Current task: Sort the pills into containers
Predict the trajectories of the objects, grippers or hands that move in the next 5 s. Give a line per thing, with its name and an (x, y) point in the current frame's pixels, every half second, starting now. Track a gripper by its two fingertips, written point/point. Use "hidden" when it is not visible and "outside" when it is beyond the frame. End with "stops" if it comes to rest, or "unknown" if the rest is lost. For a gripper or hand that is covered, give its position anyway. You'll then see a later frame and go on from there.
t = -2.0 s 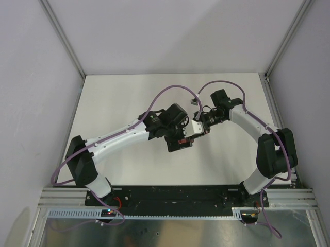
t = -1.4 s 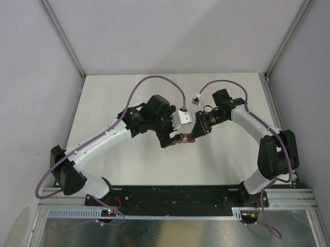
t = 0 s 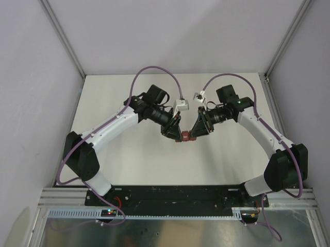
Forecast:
red three-compartment pill box: (186, 136) (186, 136) (186, 136) (186, 136) (186, 136) (186, 135) (186, 134) (186, 130) (184, 128) (180, 127) (177, 128)
robot's left gripper: (182, 138)/(182, 140) (182, 136)/(183, 143) (187, 135)/(188, 145) (189, 140)/(189, 144) (189, 138)/(190, 145) (185, 130)/(188, 143) (175, 122)/(179, 138) (170, 120)/(175, 136) (168, 123)/(173, 140) (164, 125)/(169, 142) (163, 126)/(168, 144)
robot's right gripper: (190, 136)/(190, 134) (190, 136)/(190, 134) (190, 136)/(190, 134) (190, 135)/(190, 134) (190, 136)/(190, 134) (190, 136)/(190, 134) (190, 134)/(191, 132) (192, 130)/(193, 129) (188, 127)/(189, 127) (183, 126)/(184, 127) (180, 127)/(182, 127)

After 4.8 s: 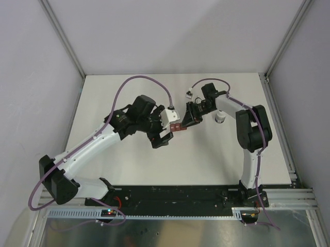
robot's left gripper: (163, 126)/(168, 144) (162, 128)/(167, 146) (162, 128)/(167, 146) (163, 129)/(168, 147) (164, 129)/(168, 148) (164, 130)/(169, 148) stops
robot's right gripper: (181, 127)/(183, 127) (178, 129)/(180, 129) (180, 129)/(182, 129) (183, 128)/(185, 129) (183, 129)/(185, 129) (184, 129)/(186, 130) (184, 130)/(187, 131) (185, 131)/(189, 132) (185, 131)/(189, 132) (186, 129)/(190, 130) (187, 128)/(191, 129)

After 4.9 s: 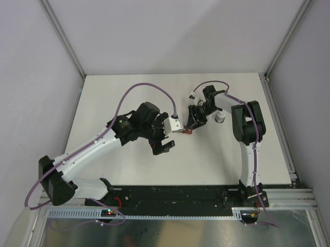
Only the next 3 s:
robot's left gripper: (165, 132)/(169, 151) (165, 132)/(169, 151) (164, 131)/(169, 150) (161, 126)/(167, 145) (151, 115)/(161, 131) (126, 106)/(143, 116) (107, 105)/(128, 111)
robot's right gripper: (187, 129)/(191, 129) (187, 128)/(192, 128) (191, 120)/(198, 118) (204, 109)/(212, 106) (227, 108)/(244, 104) (240, 116)/(260, 114) (240, 120)/(260, 119)

